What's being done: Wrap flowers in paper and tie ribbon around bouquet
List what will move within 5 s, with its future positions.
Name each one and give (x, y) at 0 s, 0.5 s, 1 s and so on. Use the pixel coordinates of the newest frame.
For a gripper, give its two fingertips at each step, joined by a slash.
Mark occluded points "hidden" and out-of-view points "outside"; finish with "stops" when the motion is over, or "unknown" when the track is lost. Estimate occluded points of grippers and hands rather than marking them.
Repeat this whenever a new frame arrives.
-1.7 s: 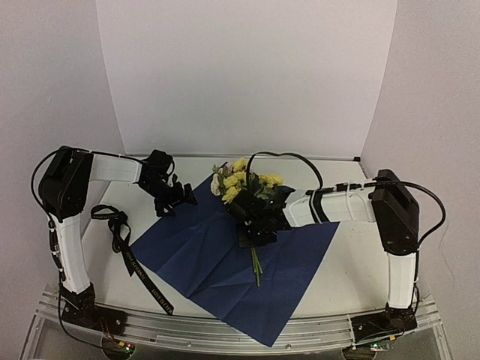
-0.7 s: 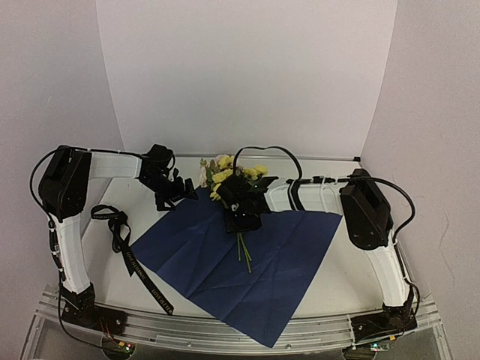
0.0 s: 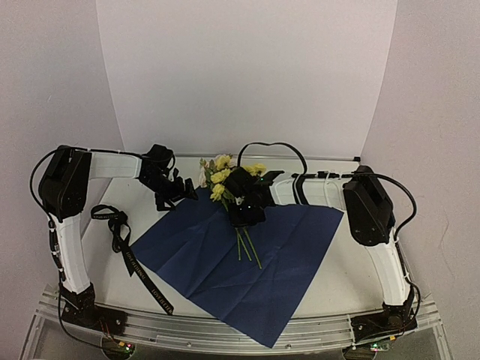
yellow flower stem B: (245, 193) (247, 187) (249, 181) (251, 182) (252, 186) stops
left gripper: (175, 209)/(198, 199) (175, 209)/(198, 199) (175, 209)/(198, 199) (175, 209)/(198, 199) (175, 209)/(198, 199) (176, 209)/(198, 199) (176, 208)/(199, 197) (175, 208)/(197, 197) (170, 212)/(192, 199) (165, 215)/(187, 202) (179, 226)/(204, 215)
right gripper: (233, 227)/(245, 226) (236, 218)/(246, 217) (240, 209)/(247, 208) (242, 209)/(248, 209) (243, 210)/(250, 211) (235, 204)/(255, 205) (235, 209)/(254, 211) (238, 217)/(257, 218) (247, 232)/(269, 230) (256, 247)/(280, 243) (270, 284)/(293, 276)

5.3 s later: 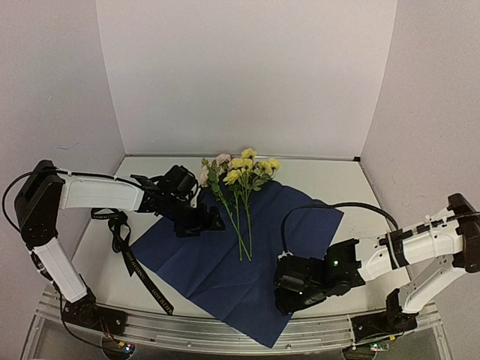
blue wrapping paper: (239, 250) (239, 250) (238, 249) (236, 244) (232, 235) (230, 233) (229, 232) (229, 232) (229, 232) (230, 232) (233, 228)
left gripper: (200, 235)/(225, 229) (200, 235)/(225, 229) (200, 233)/(224, 227) (216, 226)/(217, 198) (231, 219)/(214, 169) (222, 235)/(214, 185) (218, 250)/(218, 203) (224, 257)/(232, 220) (229, 255)/(242, 225) (235, 247)/(247, 222) (246, 225)/(252, 209)
right gripper: (283, 316)/(297, 309) (276, 314)/(301, 319) (279, 307)/(290, 311) (276, 288)/(281, 292) (265, 256)/(270, 261) (261, 250)/(266, 254) (259, 247)/(263, 250) (259, 247)/(263, 250) (258, 243)/(265, 252) (260, 225)/(277, 253) (276, 204)/(301, 227)

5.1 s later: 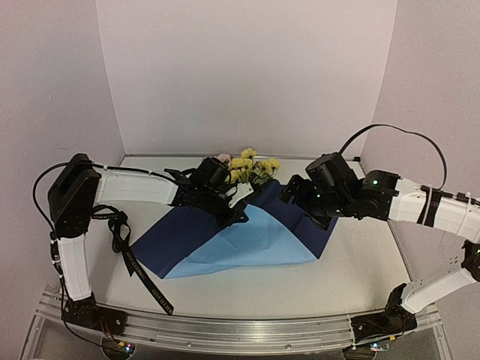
blue wrapping paper: (233, 227) (223, 220) (229, 223) (234, 228) (235, 229) (234, 227) (233, 222) (236, 219) stops
left gripper: (248, 220)/(253, 205) (243, 202)/(247, 188) (247, 217)/(250, 201) (258, 227)/(260, 210) (259, 228)/(261, 212) (257, 221)/(259, 205) (254, 202)/(256, 187) (253, 200)/(254, 185) stops
right gripper: (281, 199)/(307, 220) (260, 220)/(289, 225) (303, 191)/(327, 207) (307, 218)/(327, 231) (296, 219)/(309, 228) (306, 230)/(320, 242) (313, 217)/(329, 233) (308, 199)/(331, 212) (289, 214)/(311, 221) (282, 221)/(304, 225) (277, 222)/(300, 224)

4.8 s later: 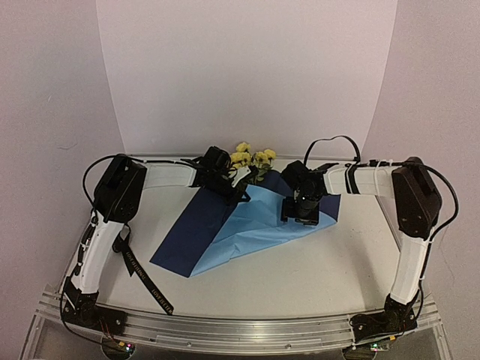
left gripper: (251, 200)/(251, 184) (250, 197)/(251, 182) (249, 195)/(251, 181) (250, 196)/(251, 182) (250, 197)/(251, 182) (250, 199)/(250, 185) (246, 207)/(246, 192) (245, 203)/(246, 188) (252, 193)/(251, 178) (257, 193)/(256, 178) (259, 191)/(258, 177)
right gripper: (282, 221)/(305, 225) (270, 222)/(294, 224) (261, 223)/(284, 222) (264, 220)/(287, 220) (267, 217)/(290, 217) (268, 218)/(292, 218) (265, 224)/(291, 225) (265, 211)/(292, 213) (265, 208)/(292, 208) (263, 218)/(288, 218) (259, 224)/(283, 224)

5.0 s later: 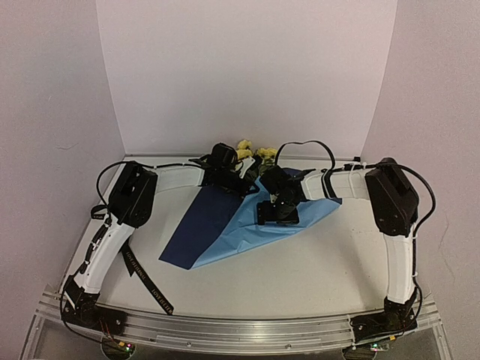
left gripper: (259, 191)/(258, 177) (233, 200)/(236, 191) (210, 210)/(217, 204) (235, 225)/(241, 219) (235, 229)/(241, 223) (234, 229)/(240, 223) (232, 227)/(239, 221) (223, 227)/(232, 220) (225, 243)/(234, 234) (219, 248)/(227, 239) (204, 244)/(213, 236)
right gripper: (259, 224)/(283, 224) (258, 223)/(283, 223) (258, 223)/(283, 223) (258, 222)/(283, 222) (258, 213)/(283, 215) (269, 217)/(294, 214) (271, 227)/(295, 221) (267, 228)/(291, 222) (266, 228)/(291, 222) (271, 221)/(296, 216) (279, 210)/(305, 208)

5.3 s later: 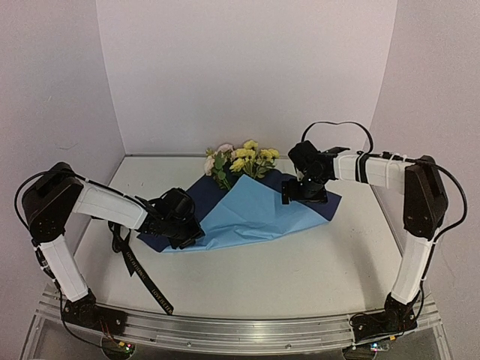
left gripper: (196, 242)/(205, 235) (186, 234)/(195, 228) (180, 229)/(190, 224) (180, 228)/(189, 224) (179, 228)/(189, 224) (179, 228)/(189, 224) (179, 227)/(188, 224) (178, 227)/(187, 224) (177, 227)/(187, 223) (180, 225)/(191, 222) (195, 218)/(206, 214)
right gripper: (283, 204)/(310, 202) (282, 213)/(308, 211) (285, 221)/(310, 220) (292, 221)/(307, 221) (294, 220)/(303, 221) (291, 220)/(300, 221) (288, 220)/(296, 221) (290, 222)/(296, 223) (293, 220)/(299, 221) (296, 228)/(302, 229) (297, 231)/(302, 231)

